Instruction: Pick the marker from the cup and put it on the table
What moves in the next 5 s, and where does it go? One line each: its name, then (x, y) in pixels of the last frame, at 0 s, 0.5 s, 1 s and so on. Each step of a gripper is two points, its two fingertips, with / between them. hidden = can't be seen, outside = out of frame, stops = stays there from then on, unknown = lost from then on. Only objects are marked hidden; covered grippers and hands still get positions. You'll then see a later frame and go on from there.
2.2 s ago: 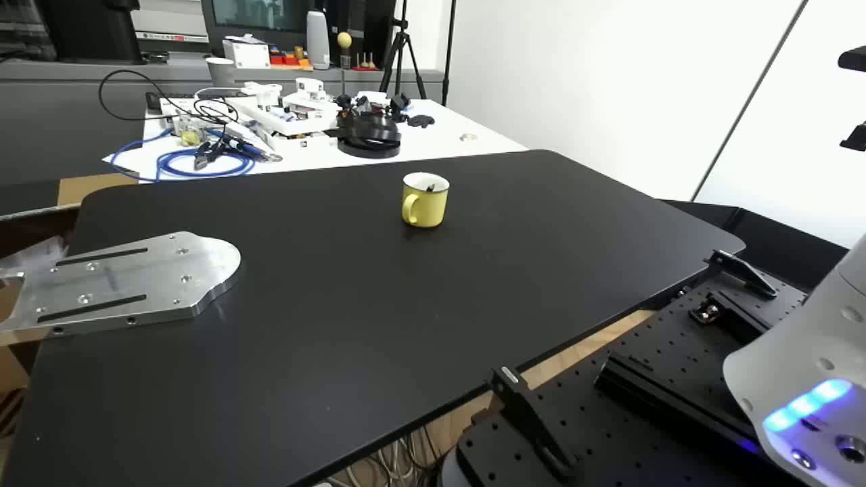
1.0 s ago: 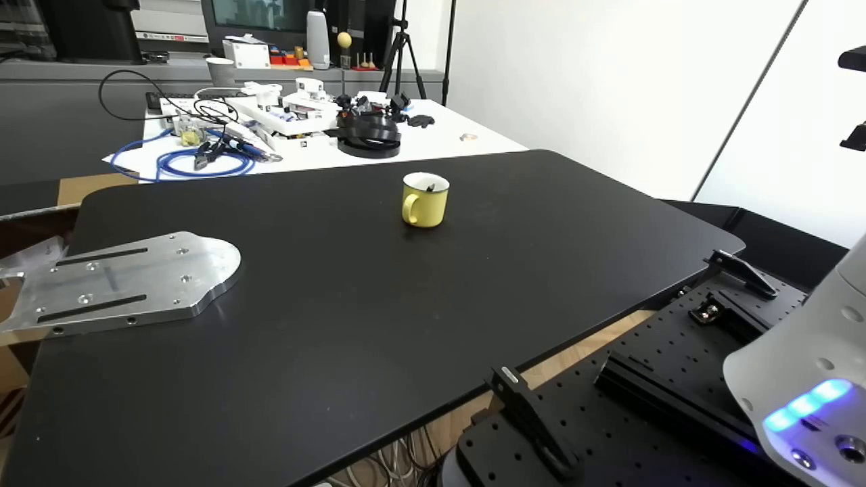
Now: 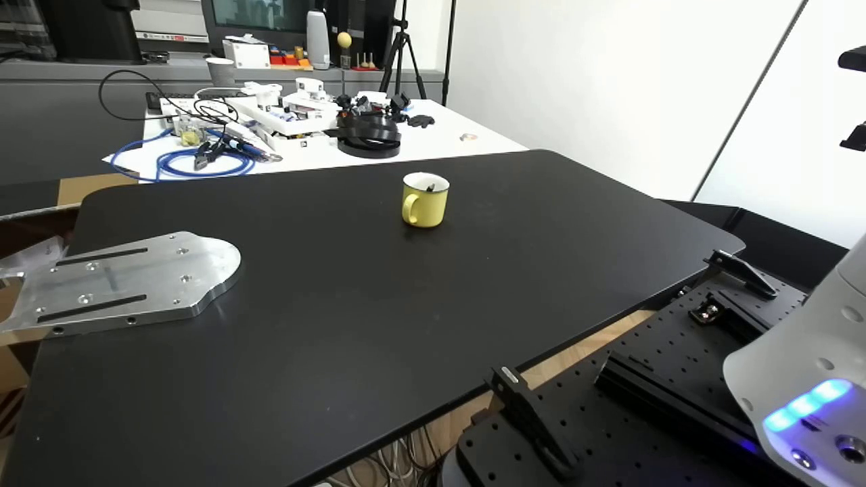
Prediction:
gripper: outside (592, 17)/(562, 26) (538, 40)/(502, 48) (502, 54)/(456, 56) (453, 68)/(403, 59) (444, 108)/(397, 99) (450, 147)/(404, 137) (455, 170)/(411, 161) (460, 183)/(415, 174) (461, 188)/(419, 180) (449, 194)/(430, 190)

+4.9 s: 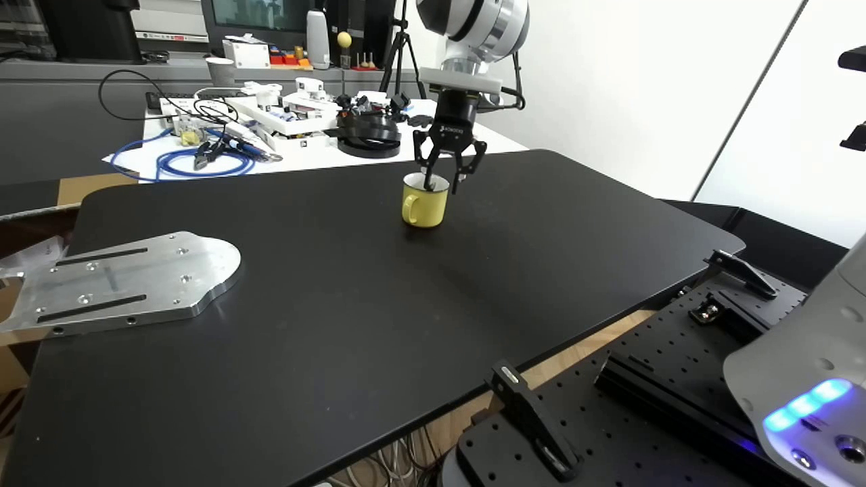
black and white marker: (425, 203) (430, 200) (433, 183) (413, 133) (395, 95) (388, 129) (380, 164) (394, 218) (404, 251) (407, 272) (408, 280)
gripper: (453, 193)/(428, 189) (439, 192)/(433, 190) (435, 167)/(431, 166) (434, 106)/(430, 105) (407, 63)/(401, 61) (390, 99)/(384, 99) (396, 164)/(391, 165) (409, 219)/(405, 221) (418, 261)/(413, 262) (430, 270)/(420, 274) (438, 260)/(402, 274)

